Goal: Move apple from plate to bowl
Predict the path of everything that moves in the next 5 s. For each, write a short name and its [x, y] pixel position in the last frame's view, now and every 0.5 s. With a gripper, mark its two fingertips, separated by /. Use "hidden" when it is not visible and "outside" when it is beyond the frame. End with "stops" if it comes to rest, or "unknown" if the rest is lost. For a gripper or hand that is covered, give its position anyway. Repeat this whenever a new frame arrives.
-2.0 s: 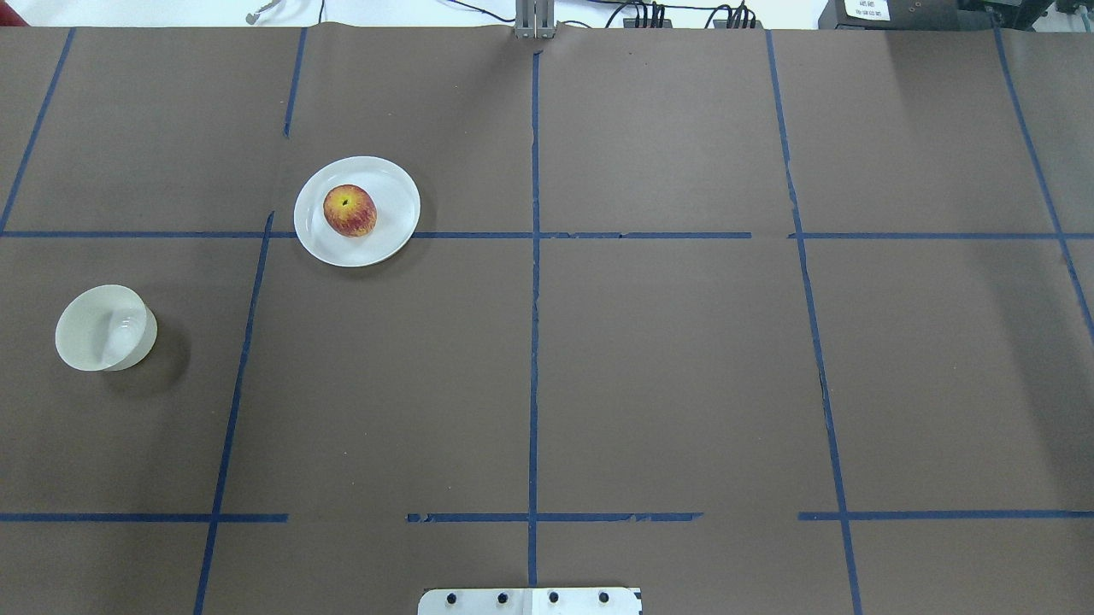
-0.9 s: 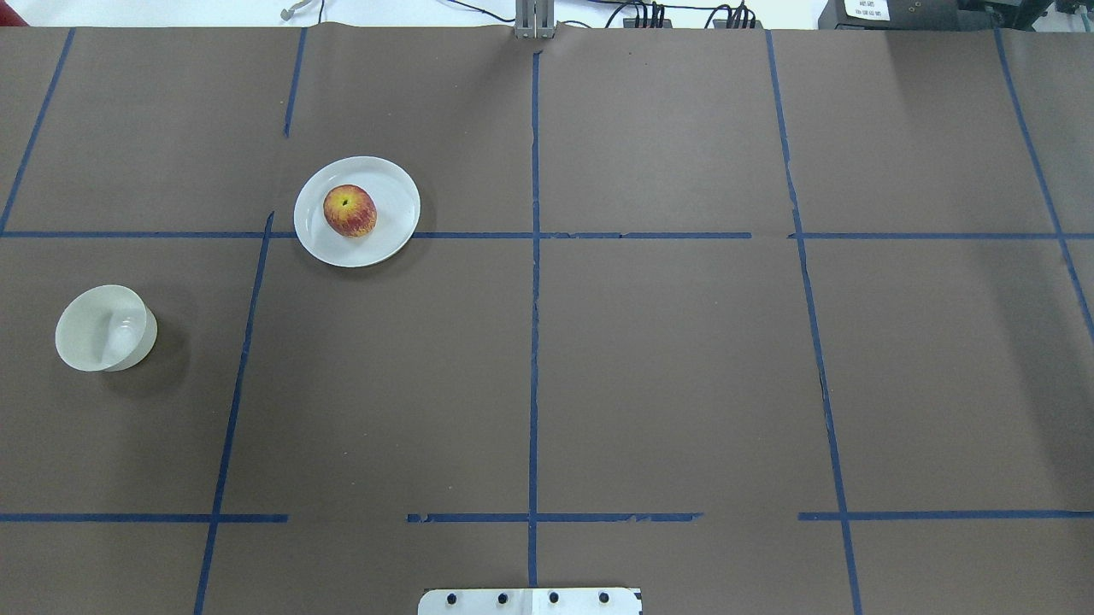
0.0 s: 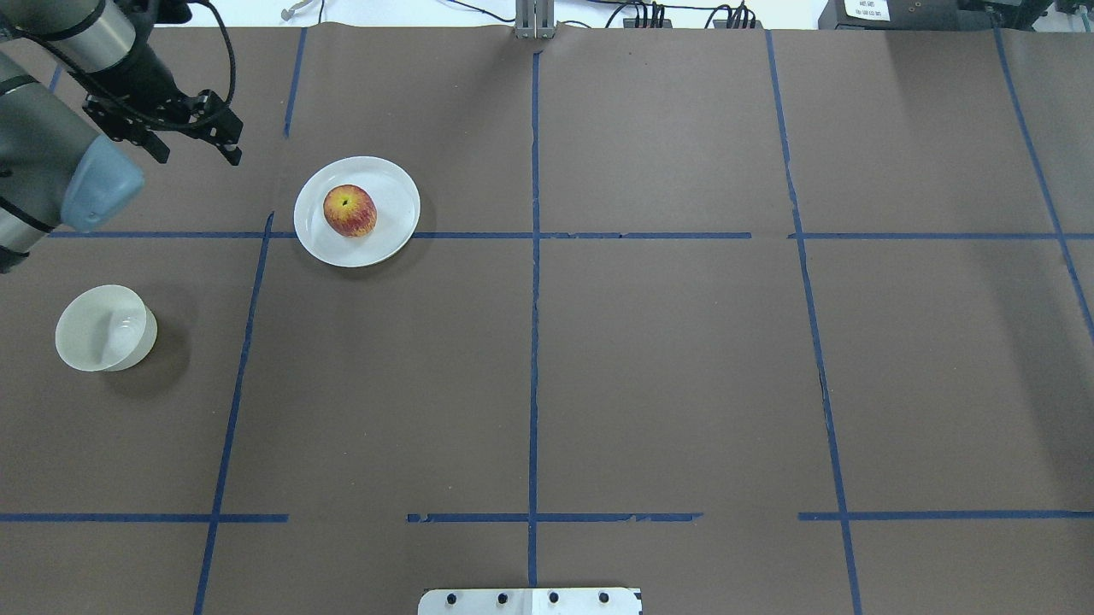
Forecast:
red and yellow apple: [349, 210] [349, 210] [349, 210] [349, 210] [349, 210] [349, 210] [305, 206] [254, 202] [176, 227] [108, 266] [89, 292]
robot's left gripper: [173, 159]/[239, 162] [264, 172]/[327, 169] [301, 197]/[362, 192] [317, 211]/[375, 205] [322, 215]/[379, 209] [326, 218]/[383, 213] [321, 194]/[365, 191] [253, 181]/[302, 181] [148, 231]/[199, 232] [79, 266]/[132, 268] [65, 293]/[116, 295]

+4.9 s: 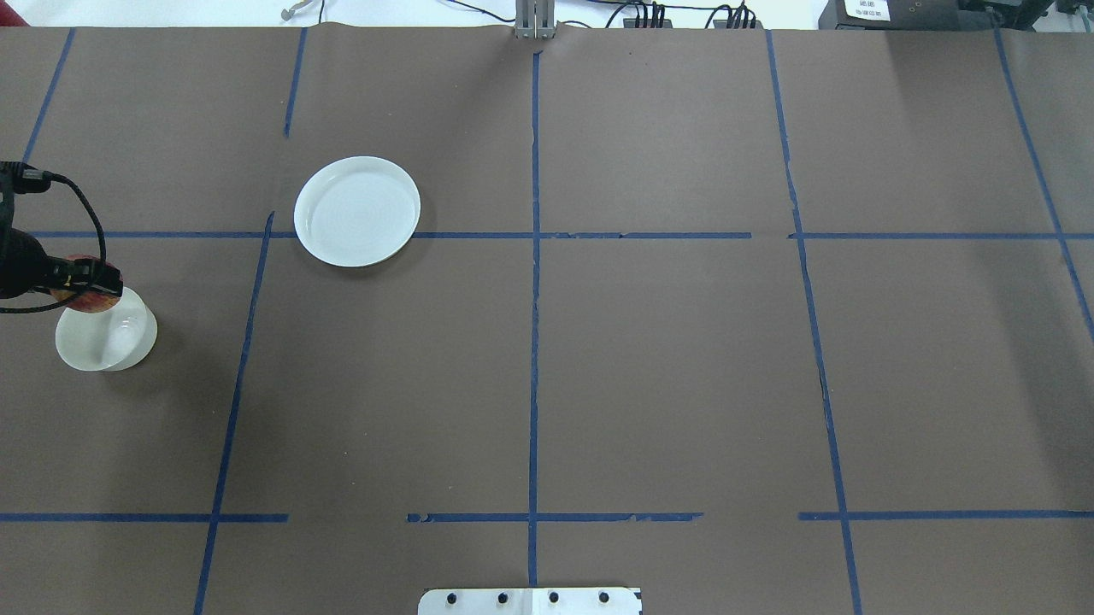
red and yellow apple: [89, 285] [90, 307] [91, 330] [98, 342] [107, 338] stops
robot's left gripper: [65, 286]/[117, 288] [70, 306]/[119, 308] [69, 335]/[118, 338] [68, 347]/[117, 350] [60, 344]/[124, 348] [65, 333]/[130, 338] [23, 268]/[89, 282] outside outside outside outside

